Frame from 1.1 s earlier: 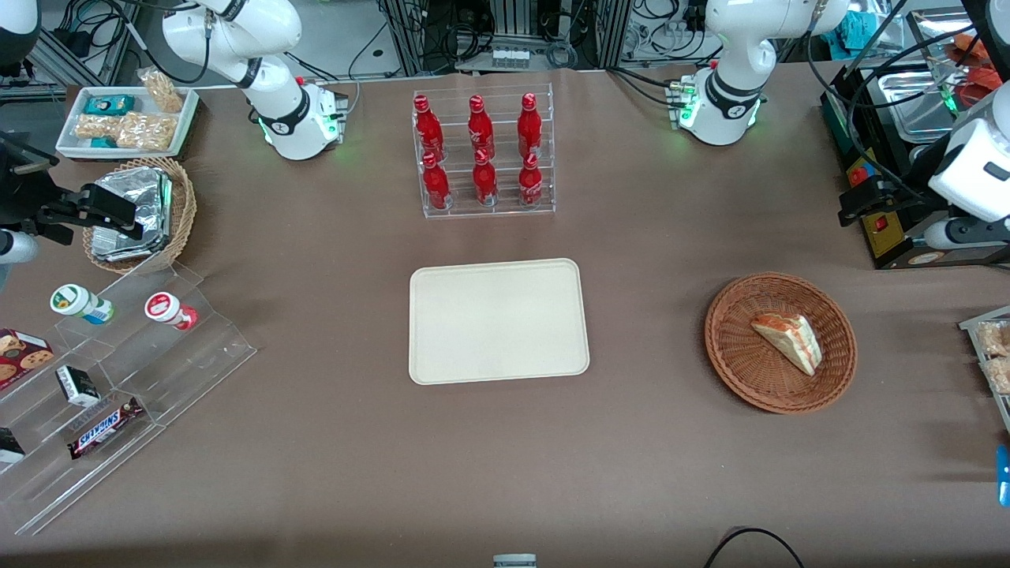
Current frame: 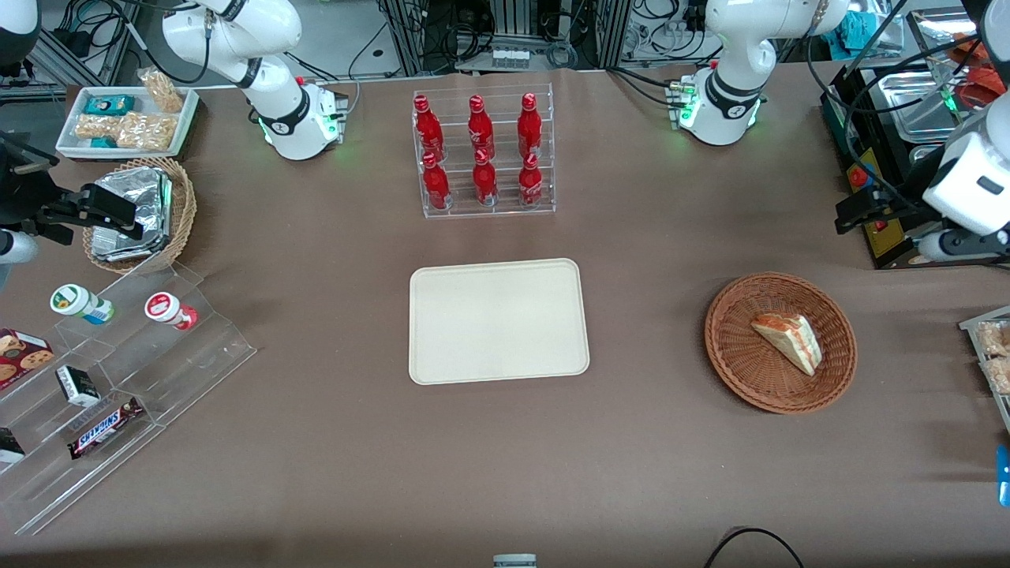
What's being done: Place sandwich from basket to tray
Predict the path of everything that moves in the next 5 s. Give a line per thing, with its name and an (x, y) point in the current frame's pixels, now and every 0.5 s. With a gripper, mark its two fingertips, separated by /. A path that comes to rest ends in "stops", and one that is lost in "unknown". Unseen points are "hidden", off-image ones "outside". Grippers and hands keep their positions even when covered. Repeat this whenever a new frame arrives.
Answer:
triangular sandwich: (789, 341) (789, 341) (789, 341) (789, 341) (787, 337) (740, 330) (620, 326) (527, 319) (498, 314) stops
gripper: (840, 229)/(903, 224) (817, 288)/(873, 281) (798, 329)/(842, 316) (796, 350)/(820, 317) (786, 344)/(797, 324) (758, 320)/(765, 317) (616, 309)/(623, 308) (514, 298)/(521, 297) (494, 298)/(500, 297) (480, 292)/(514, 287) (549, 275)/(597, 260)

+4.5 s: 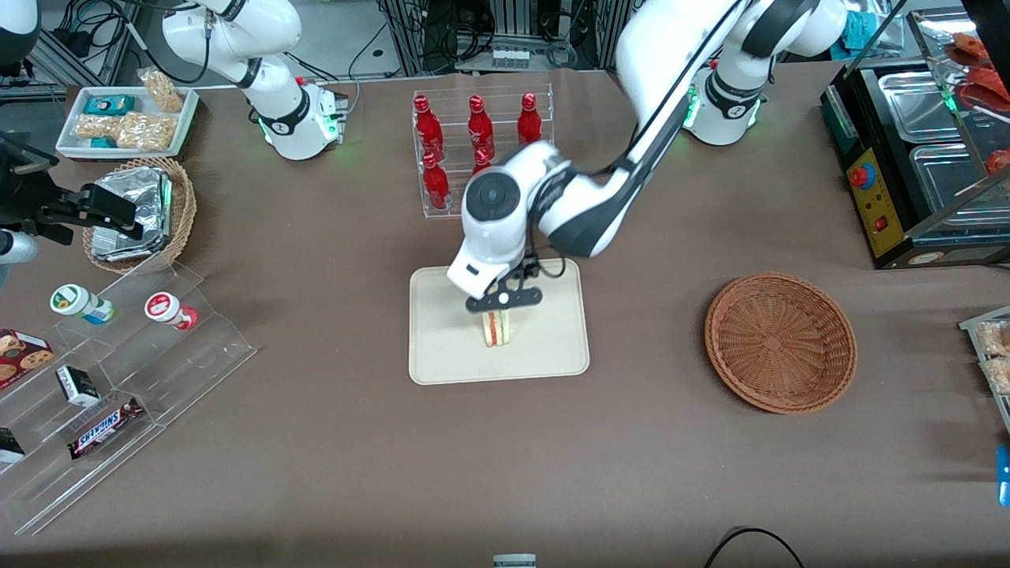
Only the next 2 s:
gripper: (481, 288)/(519, 282) (557, 278)/(605, 263) (660, 284)/(712, 273) (750, 255)/(807, 252) (812, 236)/(874, 236)

